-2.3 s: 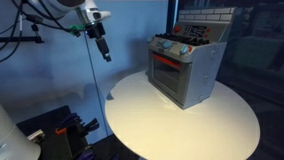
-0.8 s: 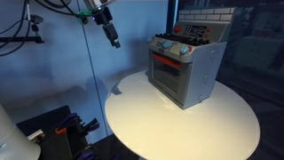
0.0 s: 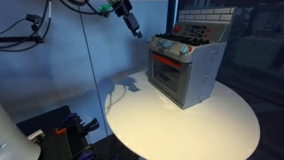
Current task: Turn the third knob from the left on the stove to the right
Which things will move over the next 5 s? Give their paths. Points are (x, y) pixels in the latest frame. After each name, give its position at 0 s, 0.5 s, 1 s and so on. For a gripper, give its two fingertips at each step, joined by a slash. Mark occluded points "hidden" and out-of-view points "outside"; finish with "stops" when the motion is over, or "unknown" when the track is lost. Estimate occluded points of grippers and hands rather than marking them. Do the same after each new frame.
gripper: (141, 38)/(137, 36) (149, 37)/(146, 33) (149, 36)/(147, 32) (151, 37)/(148, 33) (157, 39)/(153, 35) (164, 38)/(158, 35) (164, 39)/(158, 36) (168, 42)/(162, 38) (172, 44)/(165, 40) (174, 44)/(167, 40) (175, 45)/(167, 42)

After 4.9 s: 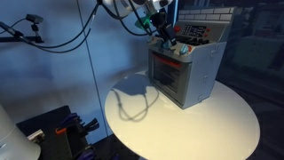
gripper: (175, 45)/(167, 41) (175, 46)/(168, 42) (174, 45)/(168, 42) (173, 44)/(169, 42) (170, 42)/(169, 42) (170, 42)/(169, 42) (170, 42)/(169, 42) (171, 43)/(170, 42) (171, 43)/(171, 42) (170, 44)/(171, 42) (173, 45)/(175, 40)

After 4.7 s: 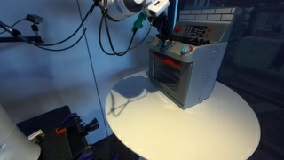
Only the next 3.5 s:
gripper: (170, 44)/(171, 42) (174, 46)/(176, 38) (168, 48)/(170, 38) (160, 47)/(160, 38) (153, 48)/(152, 42) (141, 46)/(139, 42) (130, 44)/(127, 41) (127, 43)/(123, 41)

